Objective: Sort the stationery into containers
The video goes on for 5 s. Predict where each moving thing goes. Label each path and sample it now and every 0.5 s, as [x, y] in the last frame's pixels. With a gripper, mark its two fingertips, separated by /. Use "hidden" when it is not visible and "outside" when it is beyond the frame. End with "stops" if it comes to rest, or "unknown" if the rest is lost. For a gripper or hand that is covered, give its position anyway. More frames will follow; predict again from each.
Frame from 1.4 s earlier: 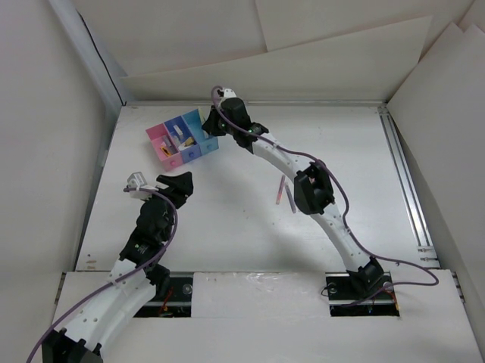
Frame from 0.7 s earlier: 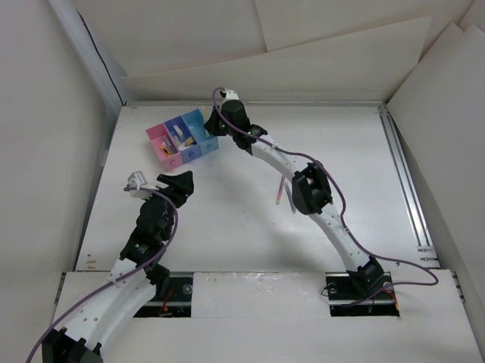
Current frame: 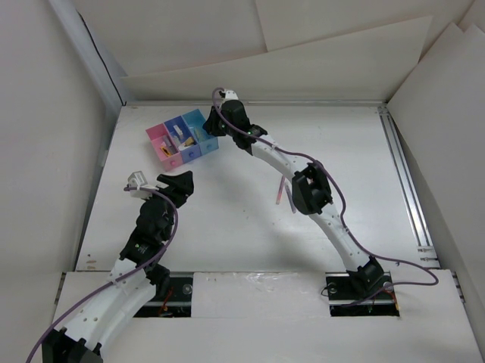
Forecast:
pink highlighter: [280, 190] [280, 190] [280, 190] [280, 190] [280, 190] hidden [248, 191] [243, 194] [238, 195] [234, 184] [217, 159]
robot's left gripper: [178, 182]/[190, 172] [181, 181]/[193, 172] [195, 183]/[209, 177] [197, 182]/[211, 176] [197, 181]/[211, 176] [201, 183]/[217, 178] [212, 183]/[226, 179] [224, 182]/[234, 180] [230, 183]/[235, 182] [233, 176]/[236, 176] [212, 125]/[215, 123]
robot's right gripper: [203, 127]/[206, 127] [215, 131]/[216, 130] [272, 154]/[273, 154] [279, 183]/[284, 185] [278, 189]/[283, 190] [279, 194]/[280, 194] [265, 190]/[266, 190] [242, 198]/[243, 198] [238, 200]/[238, 200] [236, 200]/[241, 198] [254, 181]/[267, 180]

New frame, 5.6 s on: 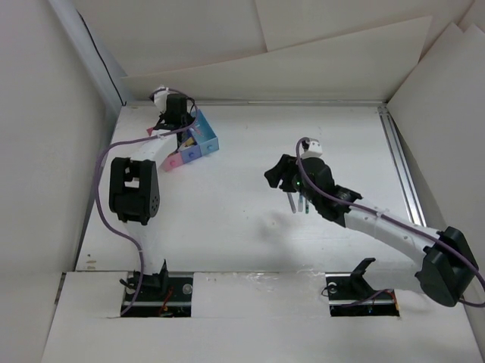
pink highlighter: [196, 128] hidden hidden [206, 132] stops
purple highlighter: [290, 198] [290, 198] [290, 198] [290, 198] [290, 197] [285, 195] [276, 193] [269, 192] [264, 192] [259, 191] [257, 189]
robot's left gripper: [184, 120]/[187, 118] [184, 122]/[193, 116] [225, 136]/[236, 131] [238, 166]/[249, 163] [238, 175]/[249, 173] [240, 175]/[250, 175] [244, 181]/[256, 180] [248, 182]/[259, 182] [253, 185]/[263, 185] [256, 187]/[262, 186] [258, 183]/[261, 183]
robot's right gripper: [266, 173]/[279, 174] [278, 174]/[287, 176] [284, 182]/[291, 184] [291, 197]/[296, 199] [290, 202]/[296, 204] [286, 204]/[287, 204] [277, 199]/[277, 199] [268, 200]/[269, 200] [264, 199]/[265, 199] [259, 198]/[260, 198] [256, 197]/[259, 198]

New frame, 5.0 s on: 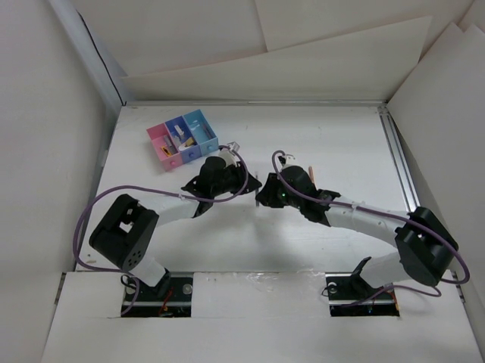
purple highlighter: [257, 189] [240, 140] [202, 125] [203, 130] stops
blue pen: hidden [301, 194] [301, 194] [301, 194] [301, 194] [301, 194] [300, 193] [298, 193] [294, 191] [283, 187] [265, 182]
orange highlighter: [312, 181] hidden hidden hidden hidden [312, 181] [312, 181] [314, 181] [321, 182] [361, 187] [391, 189]
robot's left gripper: [258, 183]/[261, 183] [237, 133]/[241, 131] [195, 109]/[198, 107] [194, 123]/[200, 120] [198, 131]/[211, 124] [245, 169]/[258, 166] [243, 173]/[255, 172] [240, 173]/[251, 173] [239, 176]/[251, 176] [236, 176]/[249, 175] [250, 185]/[264, 185]
robot's right gripper: [256, 197]/[259, 198] [264, 179]/[276, 180] [274, 183]/[286, 184] [281, 178]/[292, 181] [299, 185]/[299, 185] [300, 194]/[305, 197] [300, 199]/[304, 202] [298, 201]/[302, 205] [293, 202]/[294, 202] [281, 198]/[282, 199] [268, 196]/[268, 196]

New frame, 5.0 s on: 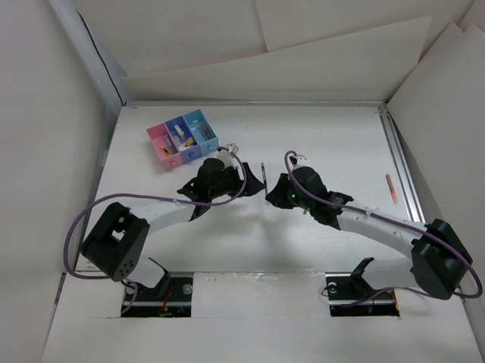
blue pen: [264, 181] [258, 185] [245, 157] [203, 128] [198, 131] [198, 132] [198, 132] [198, 132] [198, 132] [198, 132] hidden
green pen: [311, 198] hidden [311, 198] [311, 198] [311, 198] [311, 198] [311, 198] [311, 198] hidden hidden [224, 119]
orange highlighter: [392, 189] [402, 190] [404, 191] [404, 191] [404, 191] [404, 191] hidden [404, 191] stops
robot's left gripper: [250, 185]/[264, 185] [257, 184]/[261, 183] [247, 148]/[250, 148] [202, 111]/[204, 109] [194, 121]/[202, 117] [224, 127]/[235, 124] [300, 182]/[315, 189] [303, 189]/[318, 197] [310, 197]/[315, 200] [302, 194]/[305, 195] [229, 118]/[232, 116]
robot's right gripper: [267, 197]/[267, 197] [258, 205]/[258, 205] [261, 191]/[271, 189] [286, 180]/[296, 183] [293, 177]/[303, 181] [314, 178]/[314, 178] [351, 155]/[354, 157] [343, 153]/[349, 159] [338, 154]/[344, 160] [341, 152]/[347, 158] [328, 161]/[334, 166]

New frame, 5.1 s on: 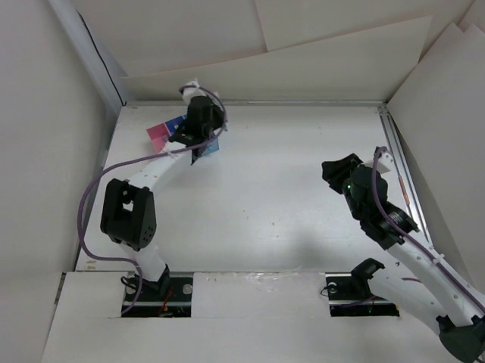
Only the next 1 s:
green pen: [224, 119] [203, 132] [202, 133]
robot's left gripper: [221, 114]/[224, 113] [204, 127]/[207, 126] [196, 130]/[210, 120]

